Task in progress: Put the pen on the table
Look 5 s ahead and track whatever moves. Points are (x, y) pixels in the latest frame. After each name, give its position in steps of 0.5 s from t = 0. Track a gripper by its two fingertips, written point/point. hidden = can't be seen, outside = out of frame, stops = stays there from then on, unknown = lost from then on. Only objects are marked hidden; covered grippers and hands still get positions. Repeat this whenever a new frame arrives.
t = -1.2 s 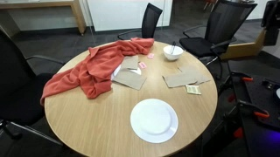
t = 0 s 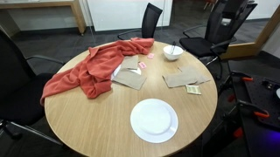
gripper: (225, 32)/(220, 34) (207, 22)/(192, 23) (208, 19)/(189, 19) (210, 21)/(191, 19) (209, 22)/(190, 19) (206, 24)/(188, 20) (199, 30)/(183, 26) (192, 37)/(178, 33) (186, 41)/(174, 37) (182, 44)/(173, 41) (180, 46)/(172, 44)

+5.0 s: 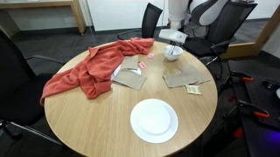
black and grey marker pen: (173, 48) (173, 48) (173, 48) (172, 49) (170, 45) (169, 39) (168, 37) (170, 50) (172, 62) (175, 77) (178, 94)
gripper: (180, 46)/(172, 44) (178, 48)/(170, 46) (177, 49)/(168, 48) (174, 50)/(168, 49) (172, 49)/(170, 49) (171, 41)/(169, 41) (169, 33)/(166, 32) (166, 40)/(163, 40) (169, 55)/(165, 55) (174, 71)/(170, 72) (174, 90)/(171, 92)

